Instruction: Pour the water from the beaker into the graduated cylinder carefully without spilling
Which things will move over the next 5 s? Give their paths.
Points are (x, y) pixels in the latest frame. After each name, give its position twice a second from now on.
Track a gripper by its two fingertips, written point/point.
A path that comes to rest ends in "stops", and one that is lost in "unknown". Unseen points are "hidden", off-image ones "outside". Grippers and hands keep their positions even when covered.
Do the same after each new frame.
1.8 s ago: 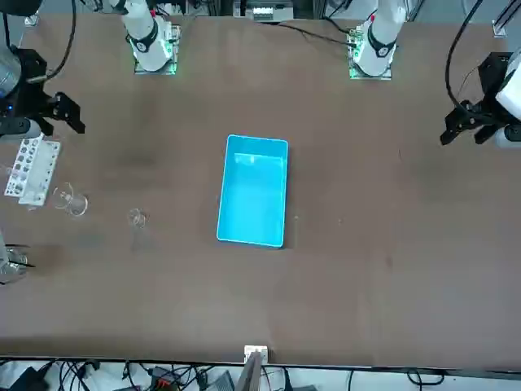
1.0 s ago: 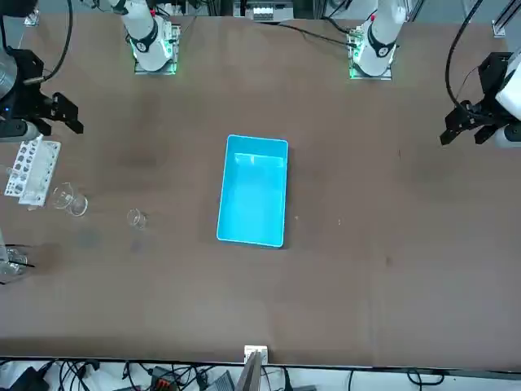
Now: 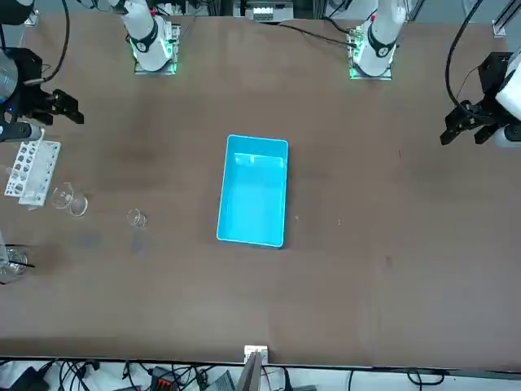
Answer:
left gripper: (82, 122)/(50, 123) (82, 123)/(54, 117) (97, 140)/(74, 126) (130, 168)/(115, 150) (156, 197)/(145, 173) (155, 211)/(149, 183) (147, 220)/(144, 192) (140, 229)/(140, 200) (135, 233)/(135, 205) (129, 231)/(131, 204) (129, 227)/(130, 205)

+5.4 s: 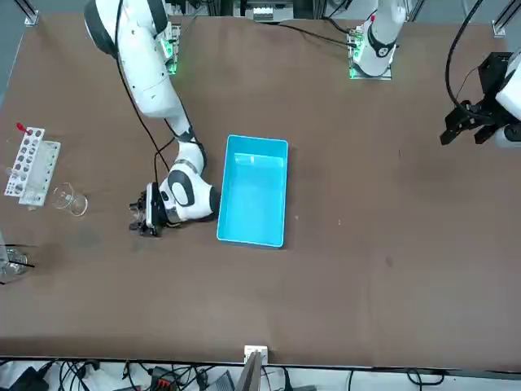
small clear glass beaker: (137, 217) (137, 217) hidden hidden hidden hidden (57, 188) stops
left gripper: (129, 227)/(130, 206) (120, 227)/(120, 204) (84, 226)/(81, 202) (57, 218)/(49, 207) (56, 203)/(42, 213) (57, 191)/(49, 209) (59, 180)/(59, 202) stops

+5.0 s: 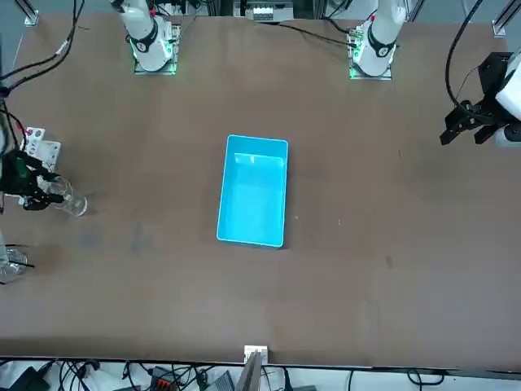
small clear glass beaker: (59, 188) (62, 198) hidden hidden (131, 215) (134, 216) (141, 217) stops
left gripper: (59, 177)/(63, 200) (64, 185)/(67, 208) (91, 198)/(71, 204) (105, 210)/(93, 204) (119, 221)/(114, 205) (129, 228)/(128, 206) (135, 230)/(133, 206) (137, 235)/(136, 206) (146, 230)/(142, 203) (151, 224)/(144, 198) (144, 213)/(135, 188)

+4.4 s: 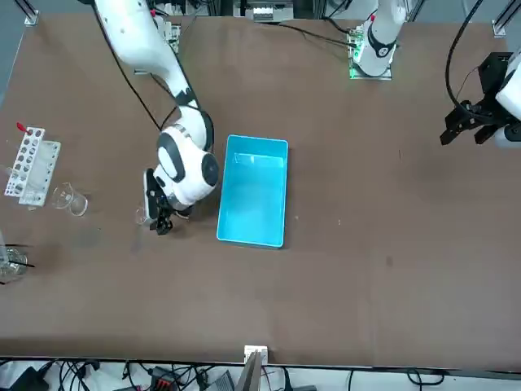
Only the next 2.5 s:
left gripper: (152, 227)/(147, 200) (146, 216)/(138, 191) (139, 204)/(129, 181) (116, 181)/(99, 165) (93, 158)/(68, 150) (70, 134)/(38, 134)

